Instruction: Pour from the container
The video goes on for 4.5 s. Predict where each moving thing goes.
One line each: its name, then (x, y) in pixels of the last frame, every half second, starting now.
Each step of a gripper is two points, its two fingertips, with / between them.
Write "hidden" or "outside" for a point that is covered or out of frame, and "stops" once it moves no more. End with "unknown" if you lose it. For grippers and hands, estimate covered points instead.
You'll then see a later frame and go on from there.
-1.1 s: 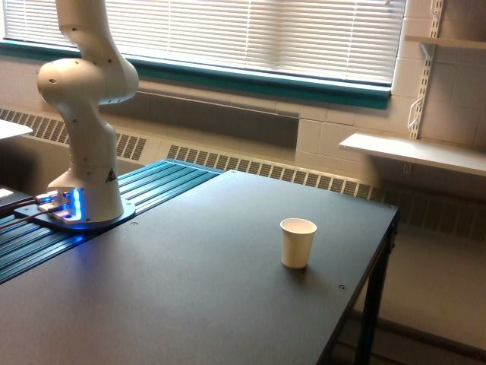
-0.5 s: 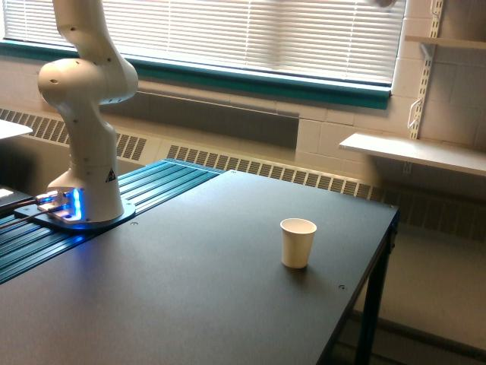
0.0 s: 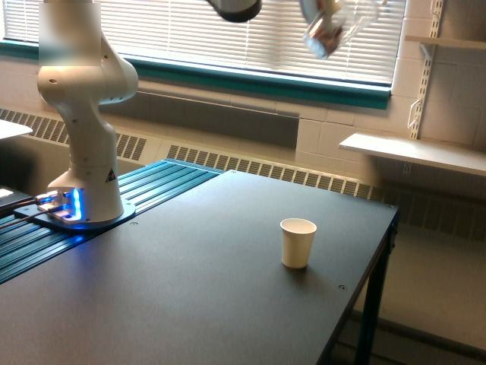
clear plastic container: (342, 24) (311, 81) (296, 118) (285, 150) (273, 182) (272, 188) (276, 192) (273, 193) (279, 193) (279, 193)
red and white candies: (325, 40) (293, 97) (280, 131) (270, 159) (261, 186) (260, 190) (266, 196) (269, 201) (289, 211) (275, 202)
gripper: (339, 24)/(339, 26) (309, 82)/(310, 84) (292, 129)/(293, 130) (279, 169)/(280, 170) (274, 182)/(275, 182) (272, 187)/(273, 187) (276, 191)/(277, 191) (271, 193)/(272, 193) (277, 192)/(279, 191) (278, 191)/(280, 191)

